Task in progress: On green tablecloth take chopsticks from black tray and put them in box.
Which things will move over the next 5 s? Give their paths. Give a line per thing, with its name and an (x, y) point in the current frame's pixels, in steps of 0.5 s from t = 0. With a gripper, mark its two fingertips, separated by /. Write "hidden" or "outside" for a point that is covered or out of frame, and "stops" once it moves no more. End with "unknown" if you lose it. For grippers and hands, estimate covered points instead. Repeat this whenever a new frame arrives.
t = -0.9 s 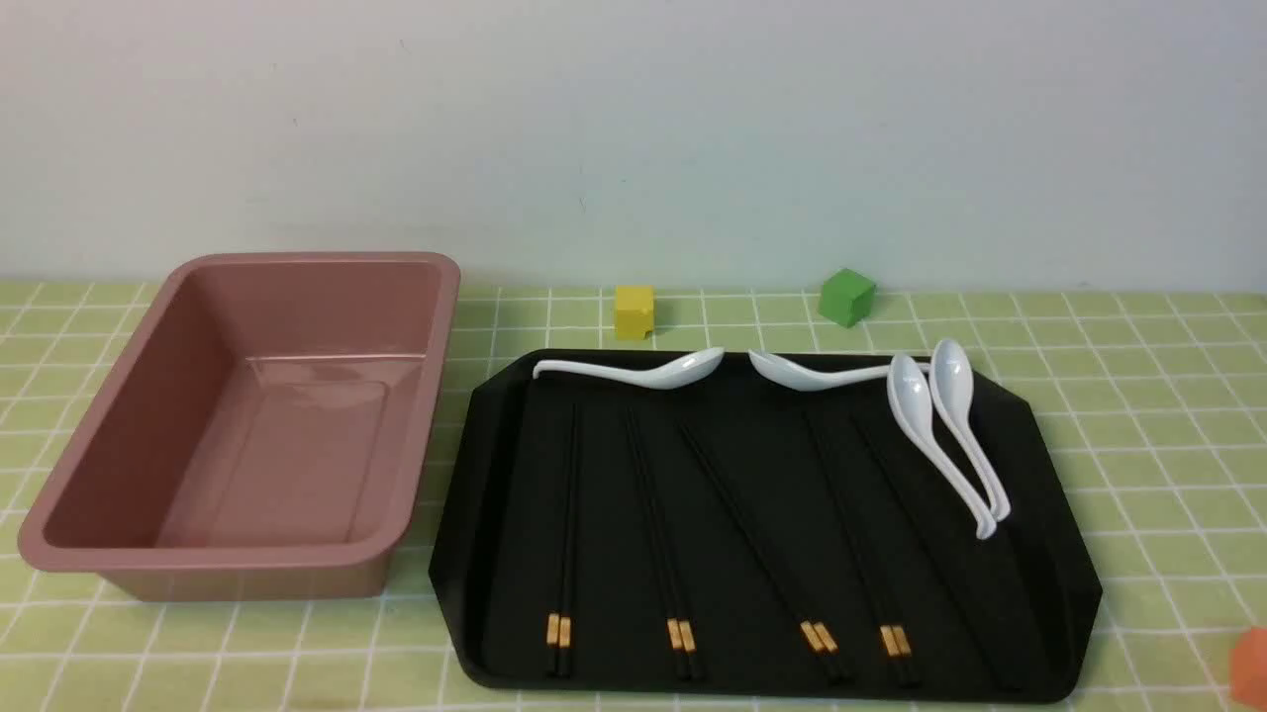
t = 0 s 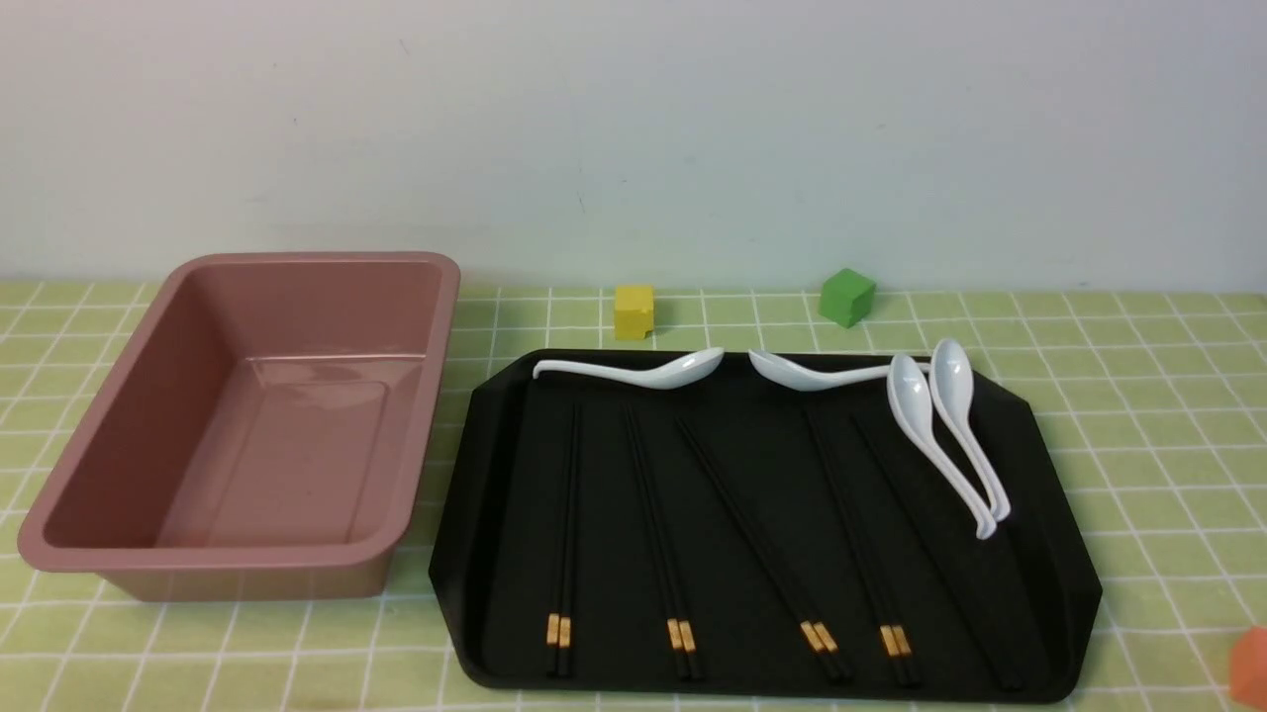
black chopsticks with gold bands: (566, 540) (566, 540) (566, 540) (566, 540) (566, 540) (566, 540) (566, 540) (569, 540) (501, 406) (261, 338) (286, 398)
robot's left gripper: outside outside outside outside (207, 710)/(207, 710) (509, 597)/(521, 594) (536, 558)/(585, 556) (542, 586)/(587, 586) (566, 474)/(586, 473) (242, 369)/(263, 364) (283, 456)/(324, 450)

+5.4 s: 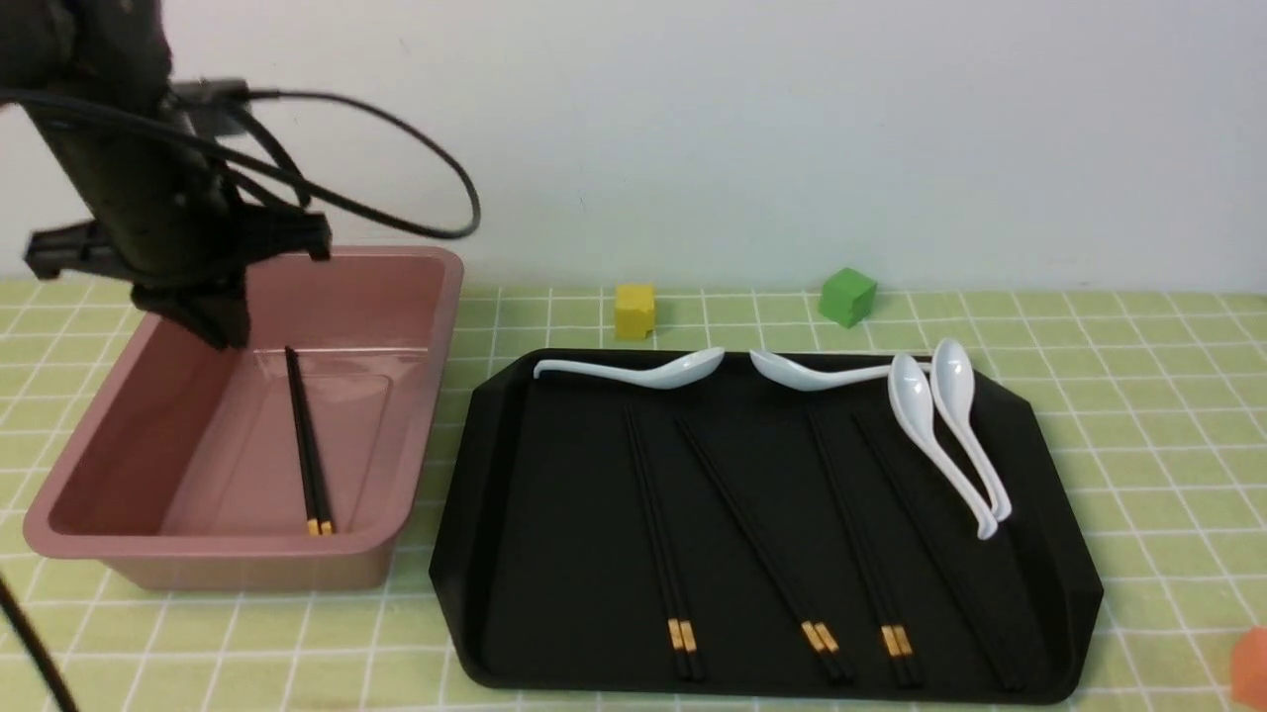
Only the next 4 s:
robot's left gripper: (225, 326)/(231, 325) (79, 368)/(79, 368) (77, 510)/(77, 510) (74, 501)/(74, 501) (26, 492)/(26, 492) (12, 694)/(14, 693) outside stops

